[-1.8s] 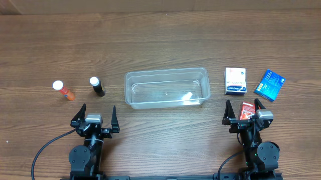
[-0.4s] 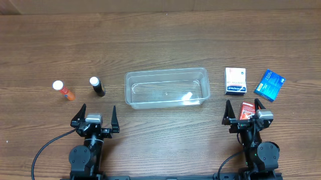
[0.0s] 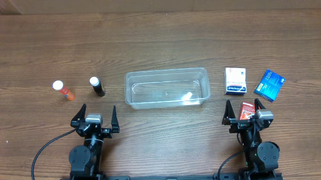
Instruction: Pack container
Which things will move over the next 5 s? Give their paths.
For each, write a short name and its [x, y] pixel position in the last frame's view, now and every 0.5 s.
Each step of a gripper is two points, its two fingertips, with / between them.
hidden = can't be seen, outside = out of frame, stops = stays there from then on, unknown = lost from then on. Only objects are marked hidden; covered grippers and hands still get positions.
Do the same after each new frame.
dark bottle with white cap: [97, 87] [97, 87] [97, 87] [97, 87] [97, 87] [97, 87] [98, 87] [101, 79] [131, 69] [135, 83] [135, 85]
robot's left gripper: [86, 105]/[114, 107] [87, 106]/[114, 107] [79, 86]/[109, 86] [81, 81]/[110, 79] [85, 83]/[108, 78] [92, 83]/[102, 81] [92, 84]/[100, 82] [95, 78]/[102, 77] [125, 67]/[132, 66] [133, 78]/[139, 78] [128, 81]/[141, 81]
robot's right gripper: [228, 102]/[255, 101] [228, 103]/[253, 103] [228, 75]/[256, 78] [222, 83]/[249, 86] [222, 83]/[249, 86] [222, 84]/[249, 87] [222, 86]/[249, 89] stops

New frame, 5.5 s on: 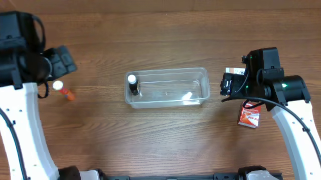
orange tube with white cap: [64, 91] [64, 91] [62, 93] [98, 80] [122, 84] [133, 92] [135, 93] stops
robot's left gripper: [39, 79]/[70, 63] [47, 97]/[68, 84] [58, 93]/[63, 90] [82, 73]/[88, 71] [121, 88]/[127, 88] [133, 94]/[139, 94] [132, 93]/[137, 93] [126, 95]/[143, 94] [78, 71]/[109, 62] [74, 73]/[105, 64] [75, 73]/[105, 64]
robot's right gripper: [222, 87]/[249, 90] [222, 88]/[249, 91] [222, 88]/[249, 91] [222, 88]/[249, 91] [222, 88]/[249, 91] [222, 88]/[249, 91] [222, 88]/[249, 91] [222, 88]/[249, 91] [239, 58]/[267, 64] [227, 81]/[250, 84] [230, 83]/[245, 85]

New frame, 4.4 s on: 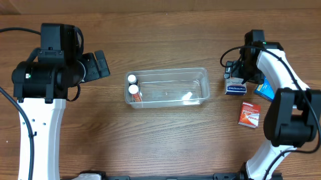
white and navy plaster box: [235, 82] [236, 80] [230, 79] [202, 79] [193, 83] [192, 88] stops
blue box: [270, 85] [270, 85] [270, 85] [270, 85] [270, 85] [270, 85] [270, 85] [270, 85] [270, 85] [270, 75] [231, 76]
robot's right gripper: [228, 79]/[251, 82] [230, 83]/[245, 85] [228, 68]/[245, 68] [188, 80]/[206, 80] [185, 86]/[201, 85] [183, 91]/[207, 90] [234, 38]/[263, 48] [269, 75]/[291, 88] [257, 85]/[278, 97] [259, 85]/[274, 94] [190, 73]/[211, 71]

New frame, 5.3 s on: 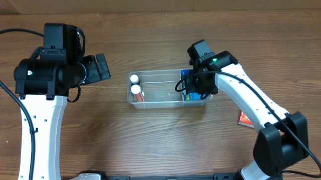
blue box: [192, 84] [180, 87] [170, 88] [172, 89] [173, 92] [172, 94] stops
red medicine box: [249, 114] hidden hidden hidden hidden hidden [249, 114] [249, 114] [249, 114] [249, 110] [234, 94]
robot's right gripper: [185, 93]/[204, 92] [184, 94]/[202, 93] [163, 97]/[181, 96] [163, 96]/[181, 97] [162, 98]/[185, 99] [175, 90]/[200, 91] [251, 71]/[278, 85] [242, 103]/[266, 114] [238, 113]/[261, 123] [239, 116]/[254, 122] [226, 85]/[243, 89]

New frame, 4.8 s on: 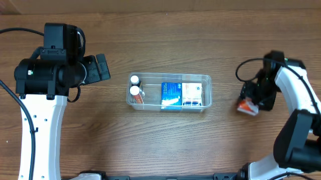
red medicine box: [250, 102] [201, 77] [197, 84] [195, 90] stops
robot's left gripper: [75, 77]/[105, 68] [75, 77]/[105, 68] [75, 77]/[105, 68] [75, 77]/[105, 69] [76, 59]/[107, 54] [76, 68]/[106, 65] [64, 116]/[98, 111] [67, 127]/[99, 120] stops
robot's right gripper: [240, 102]/[256, 108] [192, 83]/[209, 83] [188, 95]/[204, 96] [184, 94]/[208, 95] [226, 38]/[253, 45] [236, 51]/[265, 58] [240, 96]/[267, 106] [238, 101]/[265, 110] [238, 103]/[265, 112] [230, 105]/[258, 101] [224, 104]/[249, 101]

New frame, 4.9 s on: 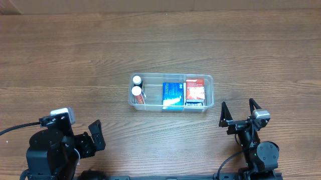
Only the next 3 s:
robot's left gripper: [68, 129]/[99, 122] [68, 129]/[99, 122] [65, 129]/[97, 122] [73, 110]/[102, 107] [80, 107]/[107, 106] stops

